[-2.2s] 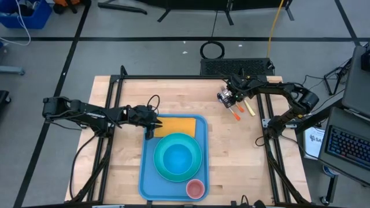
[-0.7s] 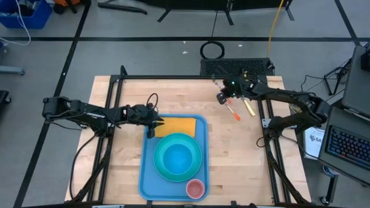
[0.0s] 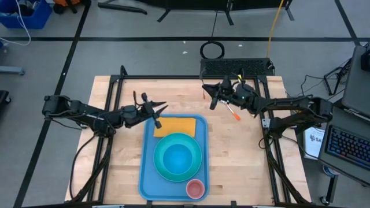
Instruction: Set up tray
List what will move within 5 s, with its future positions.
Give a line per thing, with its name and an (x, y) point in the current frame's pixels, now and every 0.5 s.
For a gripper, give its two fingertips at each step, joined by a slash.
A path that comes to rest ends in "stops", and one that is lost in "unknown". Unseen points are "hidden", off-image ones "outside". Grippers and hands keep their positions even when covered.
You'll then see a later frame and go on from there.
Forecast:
fork with orange handle: (203, 84) (193, 90) (180, 94) (178, 94) (178, 94) (178, 95) (178, 100) (176, 105) (172, 111) (165, 112) (164, 114)
robot's left gripper: (167, 102)/(169, 105) (168, 102)/(169, 105) (170, 95)/(174, 102) (175, 97)/(180, 106) (176, 93)/(182, 101) (177, 96)/(179, 99) (178, 97)/(178, 98) (175, 103)/(175, 103) (171, 111)/(172, 111) (163, 116)/(163, 116) (158, 120)/(158, 121)
robot's right gripper: (202, 86)/(202, 86) (195, 89)/(195, 89) (178, 95)/(178, 95) (178, 94)/(178, 94) (178, 94)/(178, 94) (178, 95)/(178, 95) (177, 96)/(177, 96) (175, 102)/(175, 102) (177, 106)/(178, 103) (181, 110)/(182, 104) (181, 109)/(182, 102)

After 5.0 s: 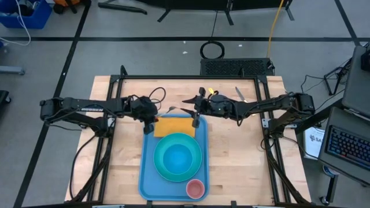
robot's left gripper: (158, 120)/(158, 121) (158, 120)/(158, 120) (159, 121)/(159, 121) (160, 121)/(160, 121) (160, 121)/(161, 121) (160, 122)/(160, 122) (161, 121)/(161, 122) (161, 121)/(161, 122) (160, 121)/(160, 123) (157, 122)/(157, 124) (151, 124)/(152, 126)

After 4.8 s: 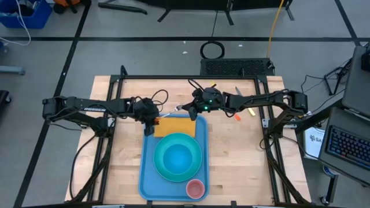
fork with orange handle: (168, 116) (166, 118) (171, 110) (172, 110) (174, 110) (175, 110) (175, 111) (175, 113) (174, 114) (174, 116) (175, 117)
robot's left gripper: (156, 123)/(156, 125) (151, 118)/(151, 120) (150, 103)/(150, 104) (150, 107)/(151, 108) (156, 119)/(157, 120) (158, 119)/(159, 121) (159, 119)/(160, 123) (160, 118)/(161, 122) (161, 120)/(161, 121) stops
robot's right gripper: (182, 107)/(182, 107) (182, 108)/(182, 108) (188, 101)/(188, 101) (190, 99)/(190, 99) (191, 102)/(191, 102) (191, 102)/(191, 102) (191, 104)/(191, 104) (190, 104)/(190, 104) (190, 104)/(190, 104) (190, 104)/(190, 104) (191, 114)/(191, 114)

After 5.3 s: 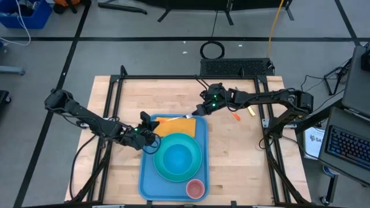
fork with orange handle: (175, 118) (176, 120) (176, 120) (177, 120) (177, 118) (177, 117) (177, 117) (177, 119) (176, 121) (175, 124) (176, 126)
robot's left gripper: (160, 122)/(160, 122) (160, 121)/(160, 121) (161, 122)/(161, 122) (161, 121)/(161, 121) (161, 120)/(161, 120) (160, 118)/(160, 118) (160, 118)/(160, 119) (161, 118)/(161, 119) (161, 118)/(161, 119) (161, 119)/(161, 120) (163, 129)/(163, 130)
robot's right gripper: (192, 116)/(192, 116) (193, 119)/(193, 119) (194, 121)/(194, 121) (195, 123)/(195, 123) (195, 122)/(195, 122) (193, 113)/(193, 113) (193, 111)/(193, 111) (193, 112)/(193, 112) (192, 114)/(193, 113) (191, 119)/(192, 119) (191, 120)/(192, 119)

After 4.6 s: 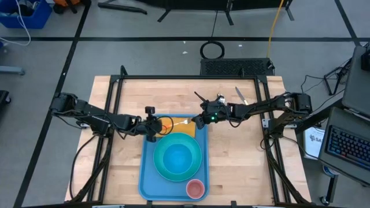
robot's left gripper: (162, 120)/(162, 121) (163, 130)/(163, 131) (163, 130)/(162, 132) (162, 130)/(162, 131) (163, 129)/(163, 131) stops
robot's right gripper: (191, 119)/(192, 119) (191, 120)/(192, 119) (192, 123)/(193, 122) (194, 123)/(195, 122) (196, 126)/(197, 123) stops

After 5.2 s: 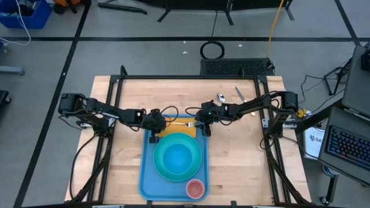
robot's right gripper: (194, 126)/(194, 120) (194, 127)/(194, 120) (193, 125)/(194, 118) (192, 124)/(192, 118) (192, 128)/(192, 121) (193, 128)/(193, 122) (194, 128)/(194, 121) (191, 129)/(191, 122) (191, 129)/(191, 123) (188, 130)/(188, 124) (184, 129)/(184, 122)

